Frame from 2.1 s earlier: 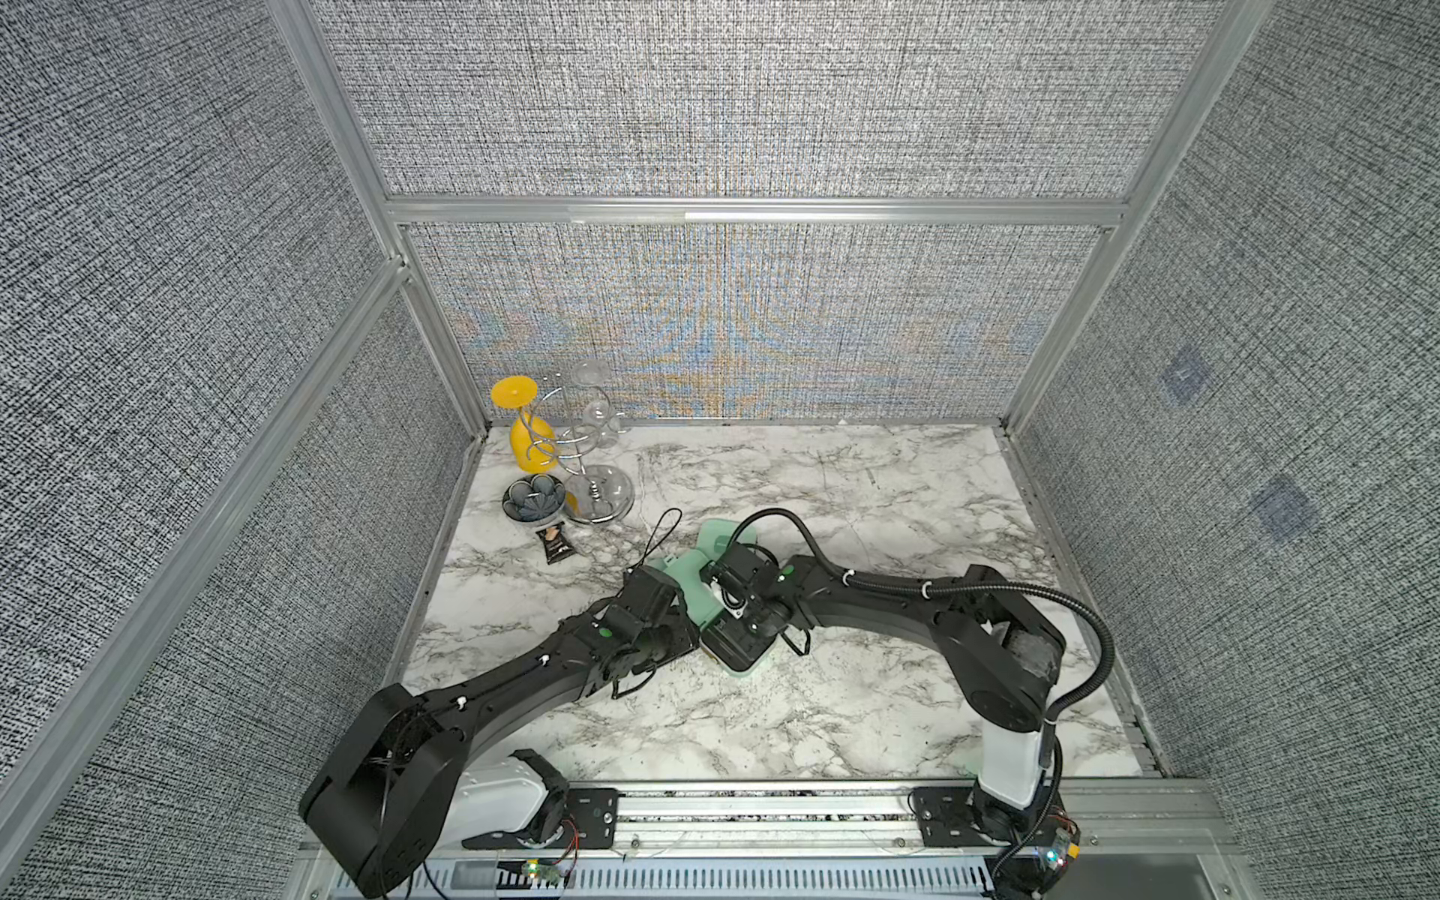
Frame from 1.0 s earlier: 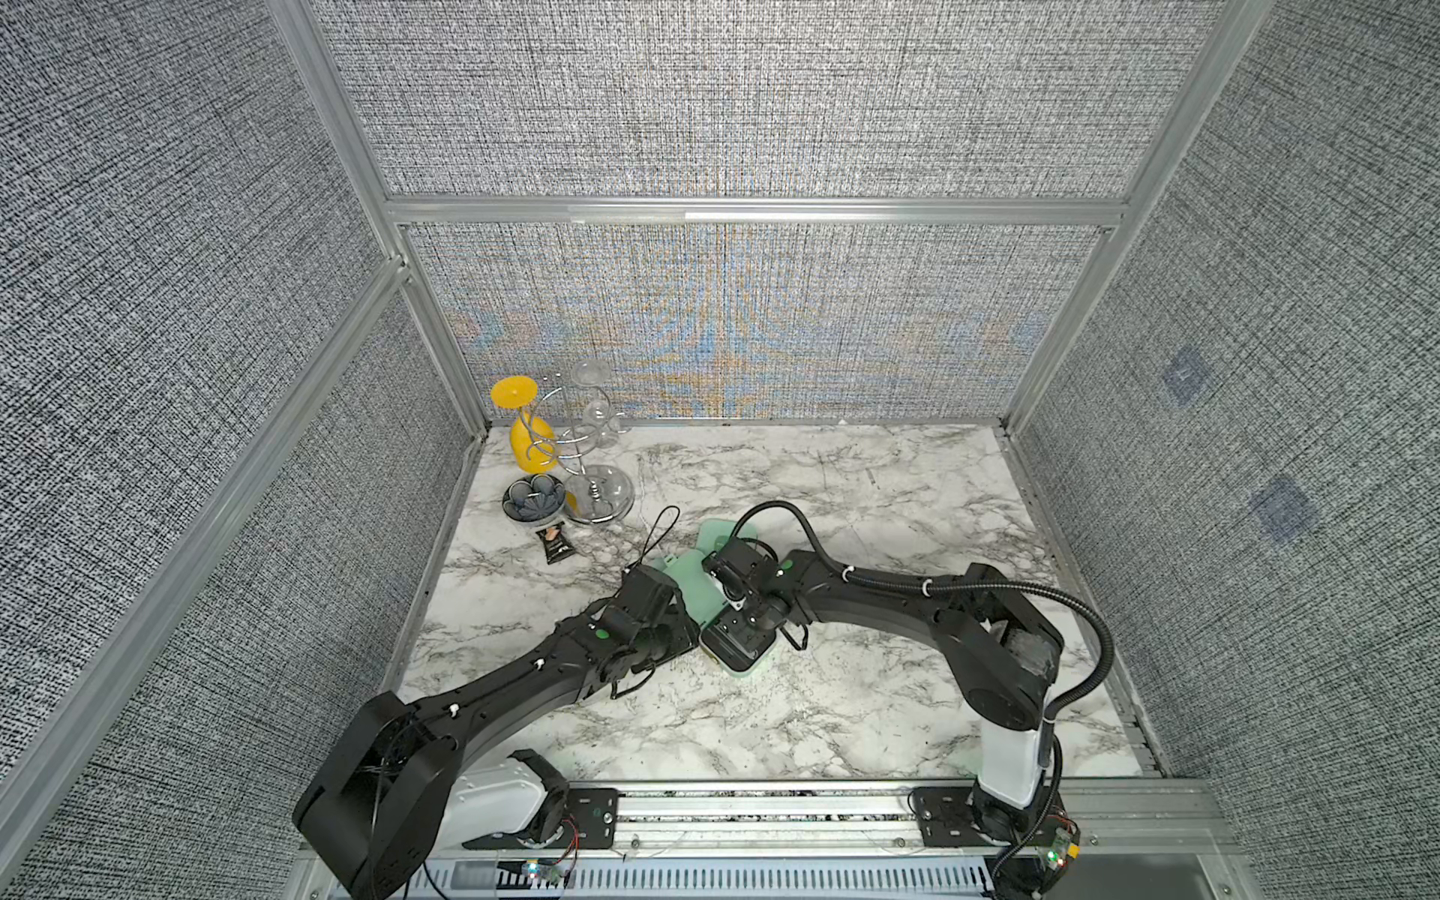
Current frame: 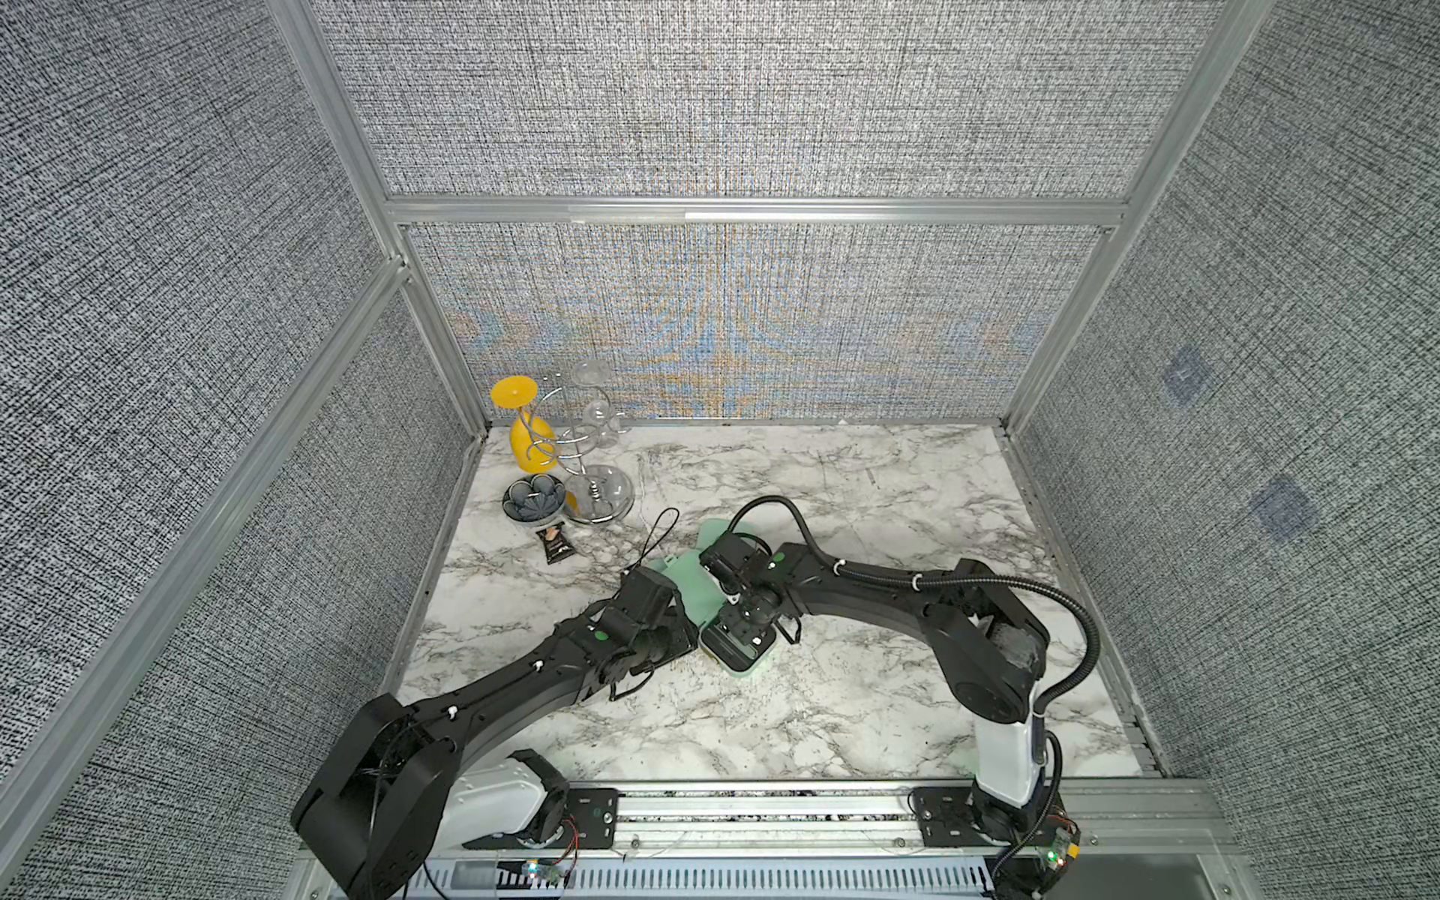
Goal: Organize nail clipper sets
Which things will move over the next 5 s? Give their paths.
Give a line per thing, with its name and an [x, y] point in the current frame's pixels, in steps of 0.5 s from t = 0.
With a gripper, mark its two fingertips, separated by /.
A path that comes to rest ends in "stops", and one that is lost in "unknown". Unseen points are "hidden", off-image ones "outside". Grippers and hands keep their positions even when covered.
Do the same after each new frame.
robot's right gripper: [741, 621]/[749, 614] [746, 618]/[747, 617] [745, 620]/[746, 619] [744, 621]/[746, 621] [744, 621]/[750, 617] [735, 628]/[743, 621] [733, 629]/[743, 621] [735, 630]/[740, 625] [737, 626]/[739, 624] [741, 617]/[742, 616] [796, 592]/[797, 591]

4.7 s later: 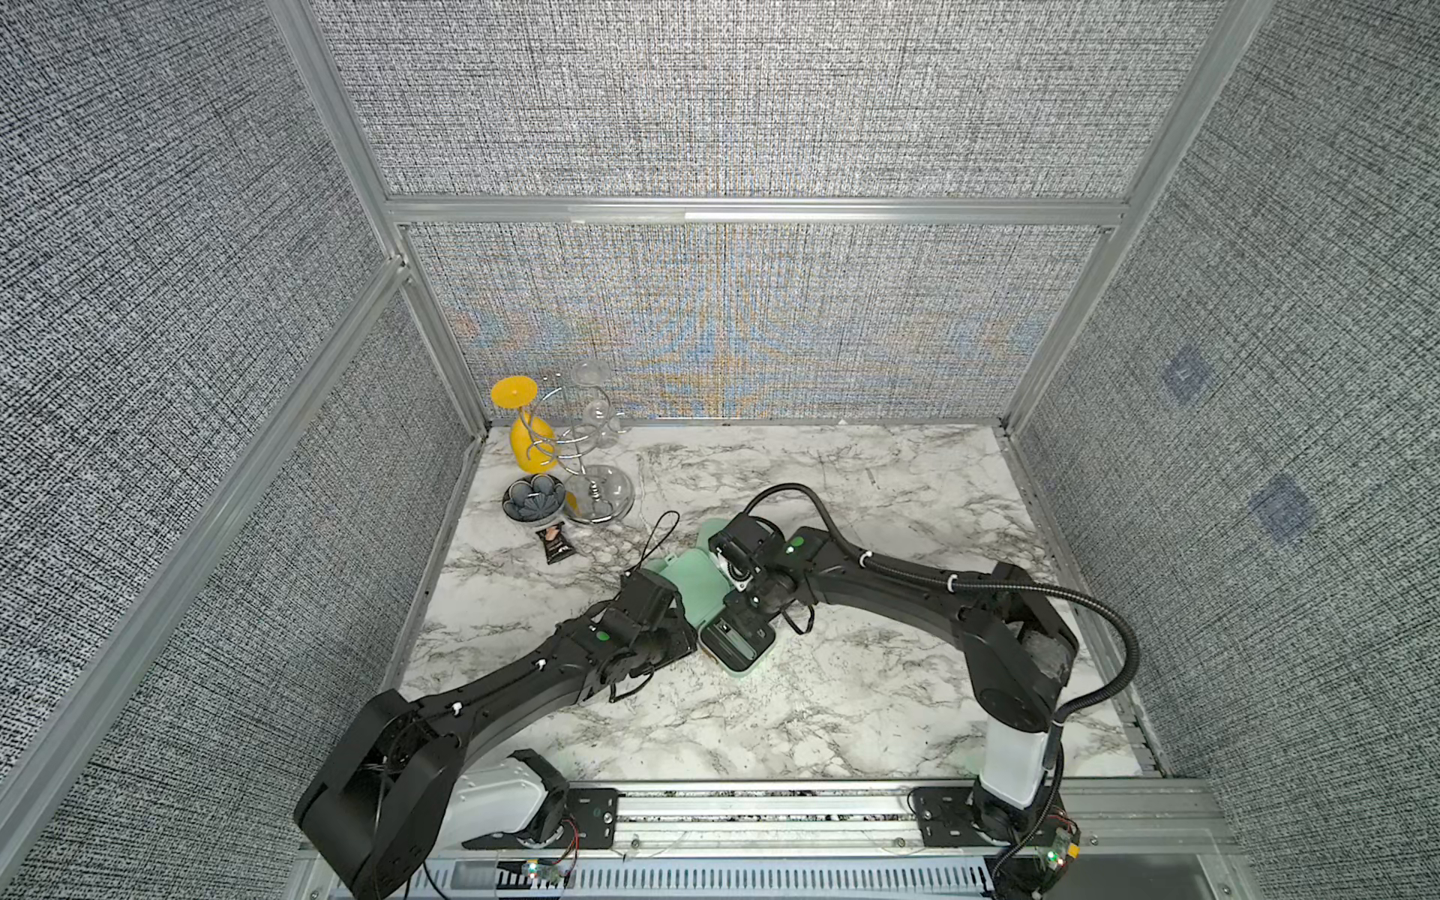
robot's right gripper: [746, 610]/[747, 610] [828, 593]/[829, 593] [838, 596]/[842, 594] [823, 603]/[836, 598] [825, 609]/[845, 604] [830, 609]/[833, 609] [874, 608]/[876, 607] [854, 613]/[871, 607] [786, 610]/[791, 609] [740, 610]/[741, 610] [742, 618]/[743, 618]

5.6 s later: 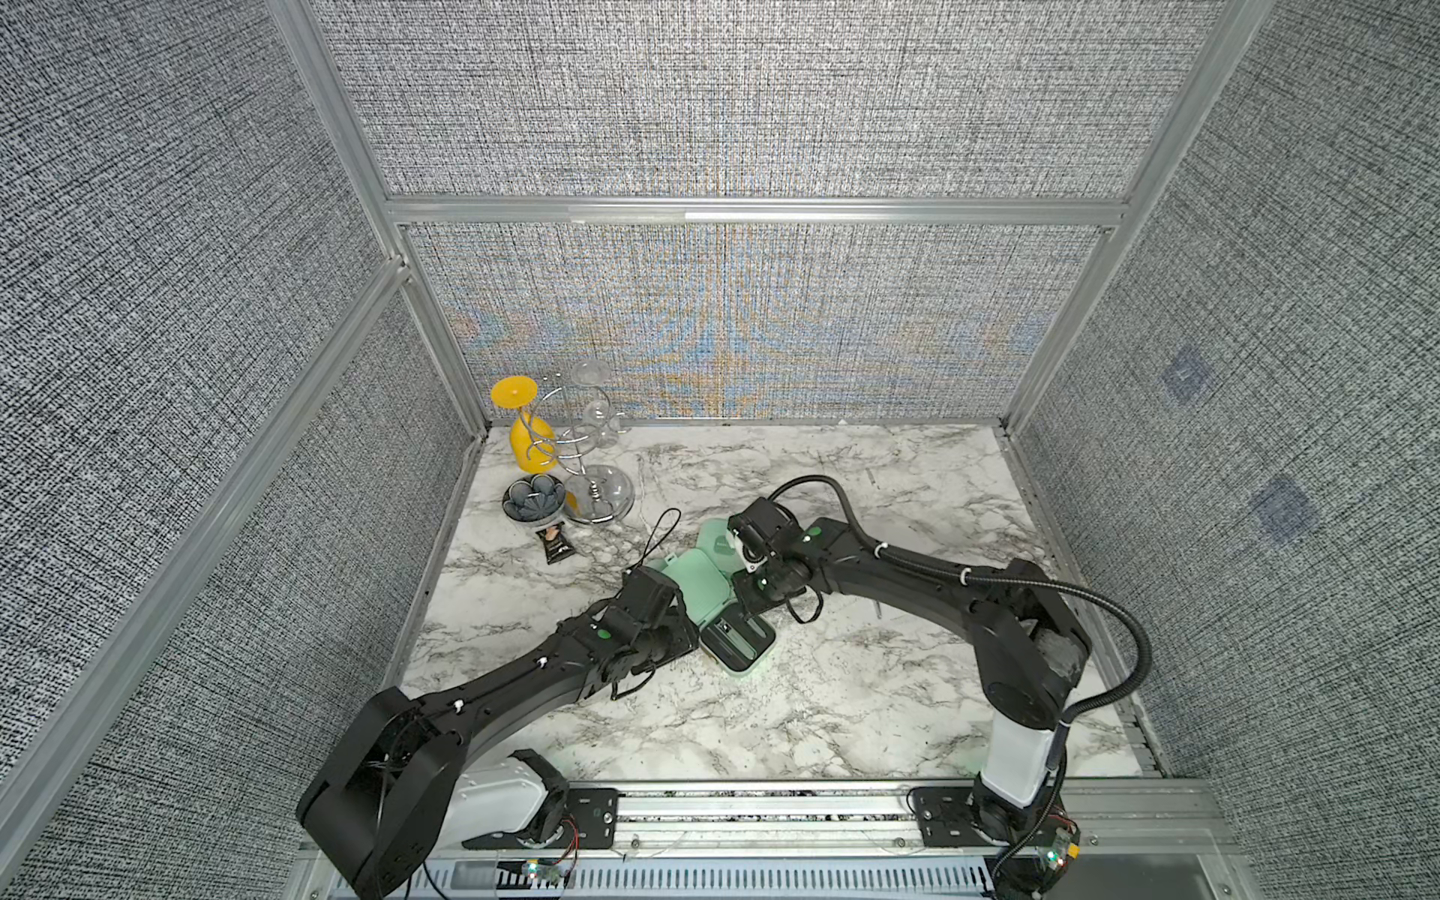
small metal manicure tool: [880, 607] hidden hidden hidden hidden [880, 607] hidden hidden [918, 591] stops
robot's right gripper: [746, 599]/[747, 598] [850, 605]/[880, 607] [862, 620]/[889, 625] [865, 607]/[879, 610] [875, 612]/[877, 612] [891, 592]/[893, 591] [918, 589]/[919, 588] [905, 596]/[915, 586] [899, 592]/[919, 586] [897, 582]/[918, 581] [903, 581]/[921, 580]

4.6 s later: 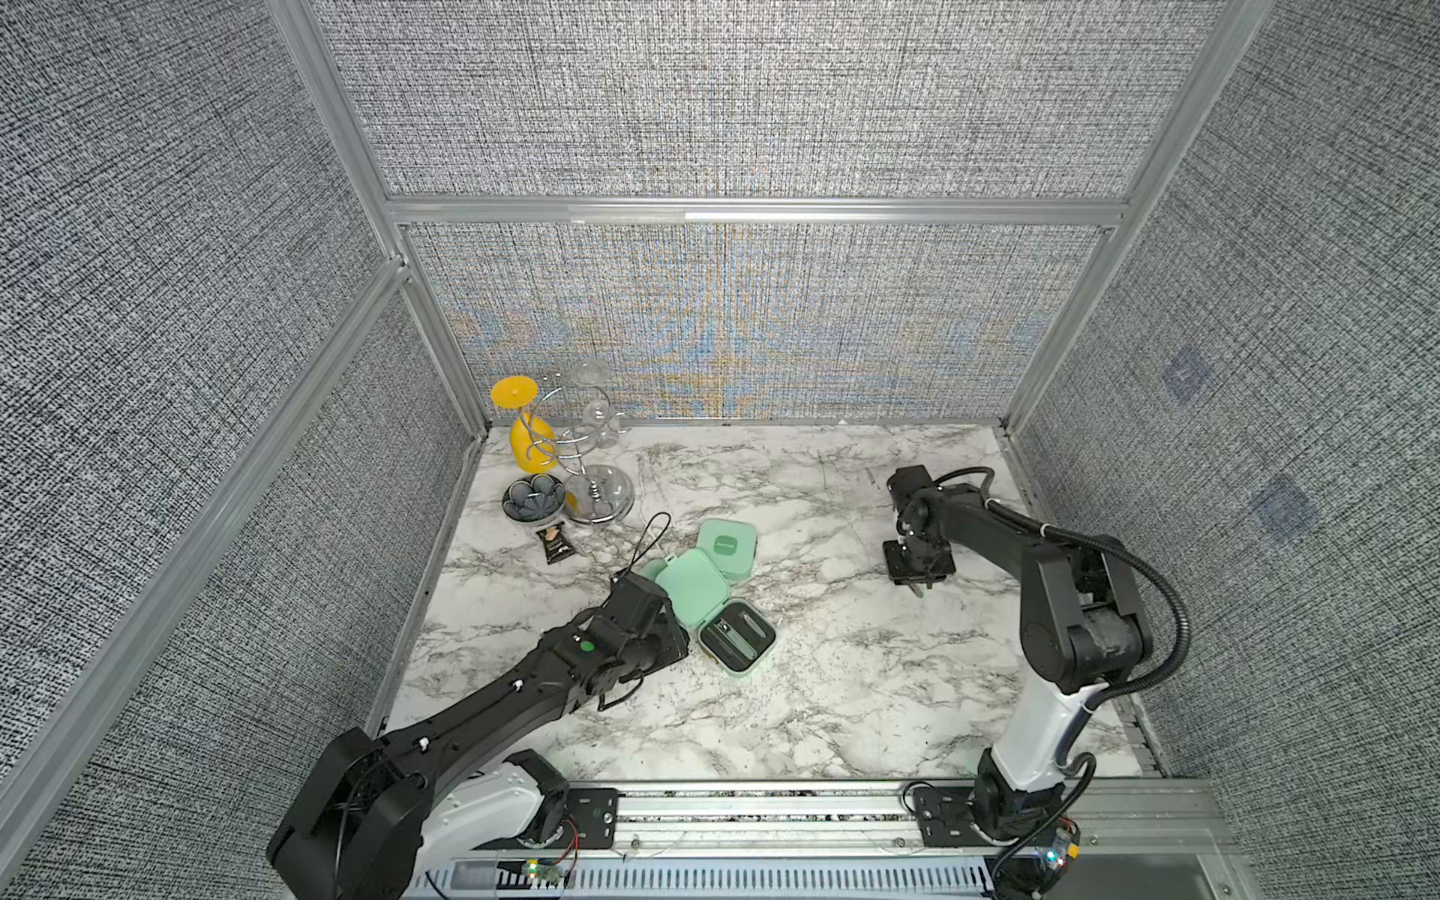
robot's right gripper: [899, 581]/[919, 580] [904, 581]/[920, 580] [905, 580]/[916, 580] [902, 575]/[907, 574] [798, 591]/[802, 589] [742, 620]/[745, 617] [739, 630]/[742, 626] stops

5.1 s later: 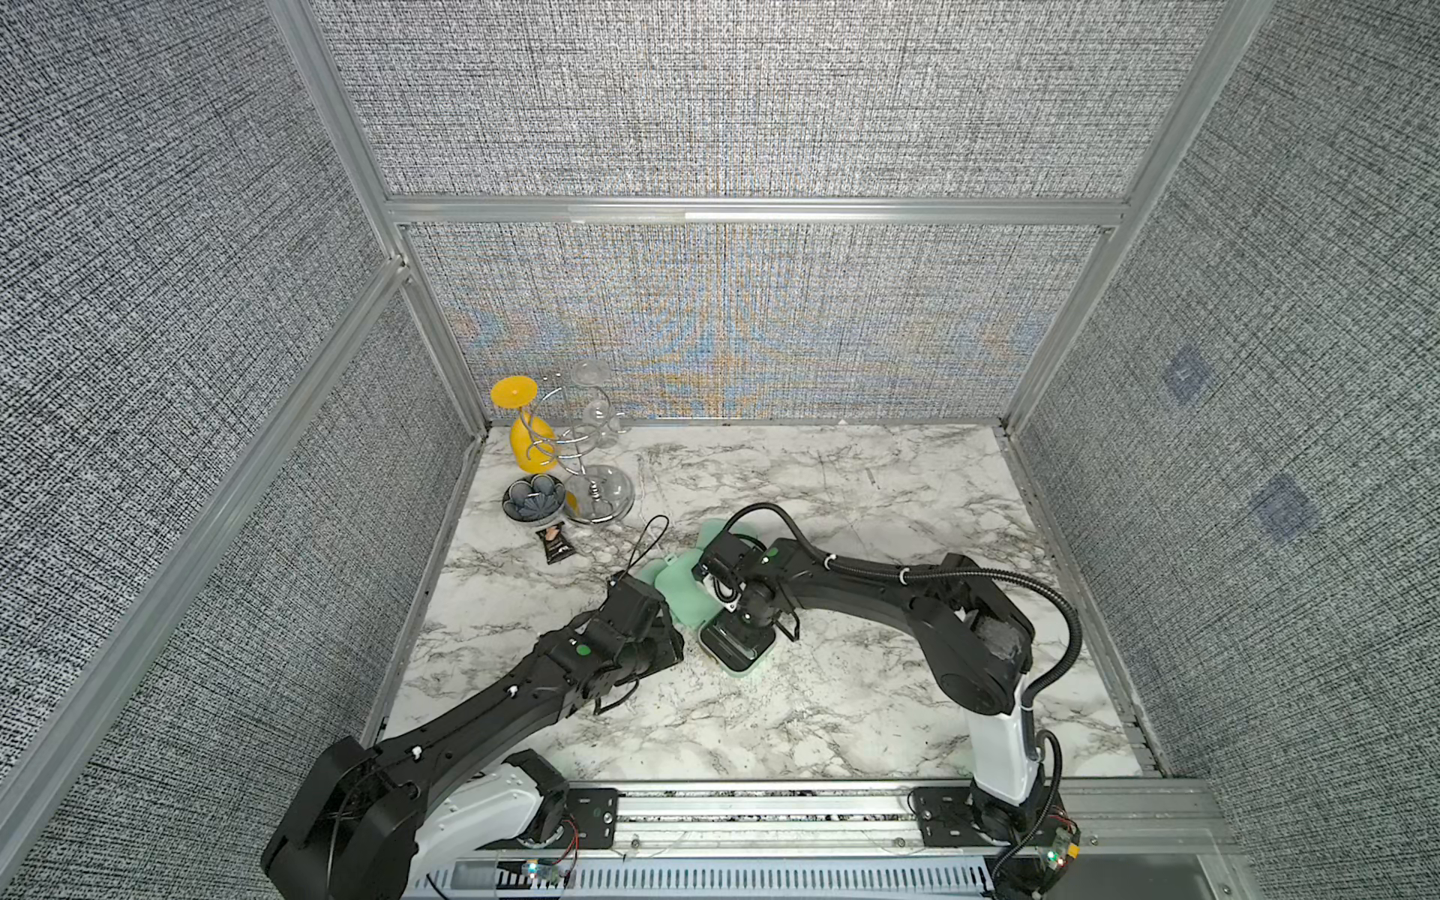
robot's left gripper: [656, 651]/[681, 640] [656, 650]/[682, 640] [658, 650]/[683, 639] [660, 648]/[685, 638] [660, 648]/[685, 637] [660, 648]/[685, 637] [660, 647]/[685, 637] [656, 647]/[681, 636] [628, 629]/[656, 615] [614, 603]/[642, 590] [607, 583]/[634, 572]

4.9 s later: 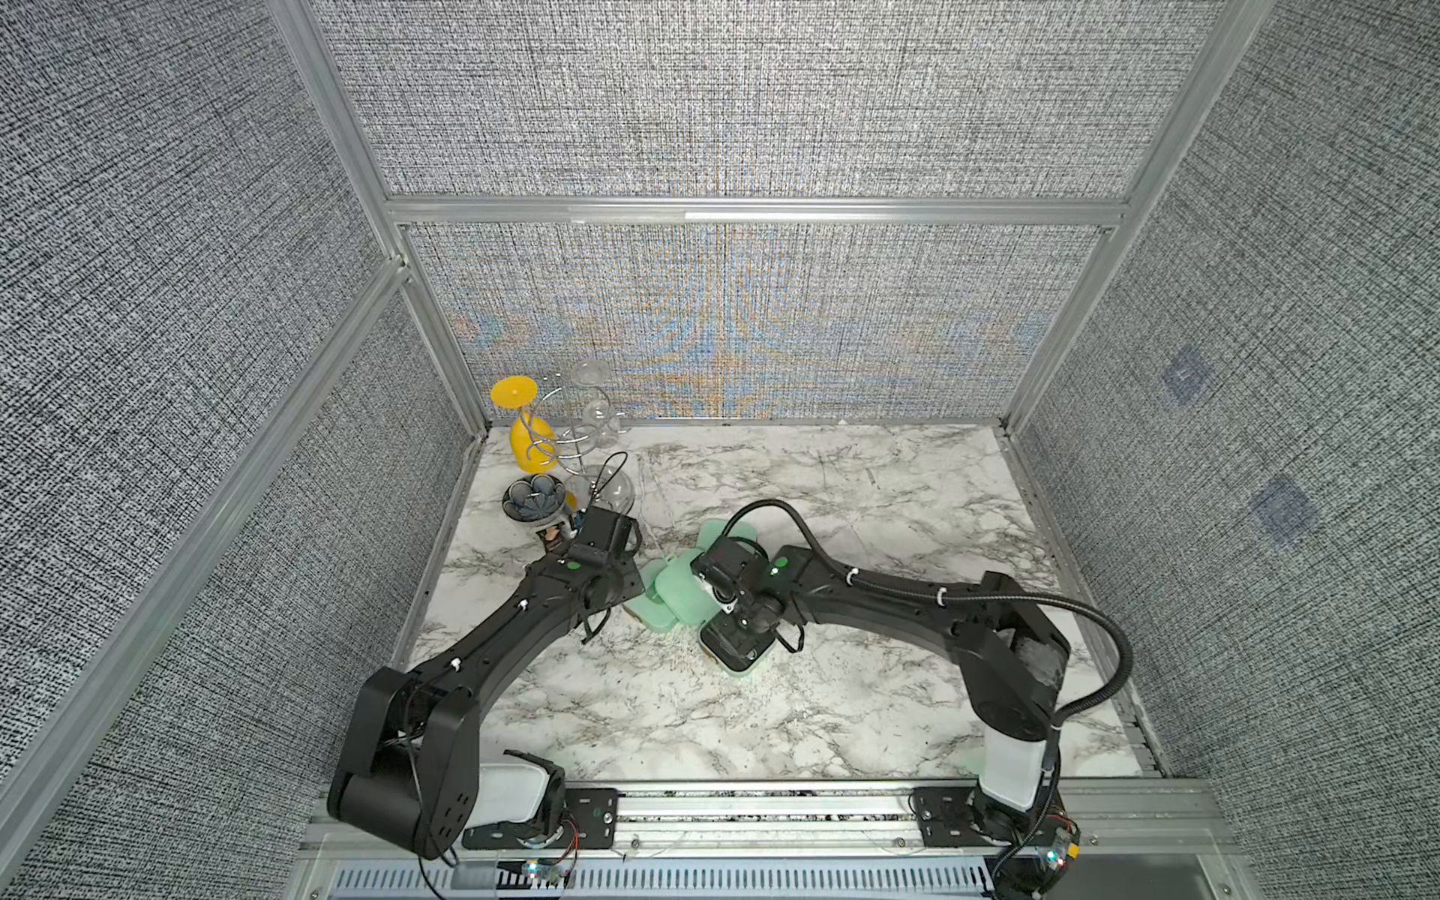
robot's left gripper: [604, 588]/[631, 577] [627, 574]/[652, 566] [637, 576]/[662, 568] [648, 571]/[672, 563] [677, 595]/[701, 588] [710, 624]/[735, 619] stops
robot's right gripper: [735, 631]/[738, 628] [785, 676]/[802, 673] [775, 663]/[791, 665] [766, 653]/[782, 657] [756, 641]/[771, 645] [759, 637]/[775, 641] [775, 642]/[790, 647] [746, 623]/[760, 632] [743, 627]/[755, 636] [739, 629]/[750, 638] [733, 631]/[743, 640]

